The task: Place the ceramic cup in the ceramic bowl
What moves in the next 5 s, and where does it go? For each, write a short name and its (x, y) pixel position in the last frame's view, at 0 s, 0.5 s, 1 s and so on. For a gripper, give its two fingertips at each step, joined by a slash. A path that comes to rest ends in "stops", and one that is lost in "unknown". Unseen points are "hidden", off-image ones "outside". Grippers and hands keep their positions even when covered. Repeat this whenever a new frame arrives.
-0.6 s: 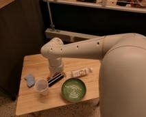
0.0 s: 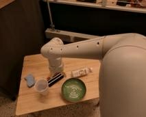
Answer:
translucent white cup: (42, 87) (42, 87) (42, 87) (42, 87) (42, 87) (42, 87) (42, 87) (43, 87) (46, 83) (51, 74) (69, 76)
robot's right gripper: (49, 77)/(63, 75) (49, 77)/(63, 75) (49, 77)/(63, 75) (49, 77)/(63, 75) (45, 77)/(60, 76) (40, 81)/(54, 77) (40, 86)/(53, 81) (45, 86)/(48, 85) (43, 80)/(44, 80) (55, 72)/(56, 72) (75, 74)/(76, 74)

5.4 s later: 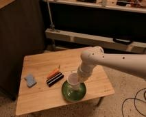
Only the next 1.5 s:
translucent white cup: (74, 81) (73, 82) (73, 83) (73, 84)
robot's right gripper: (78, 79)/(79, 79) (73, 80)/(80, 81) (69, 79)/(85, 81) (68, 79)/(84, 80)

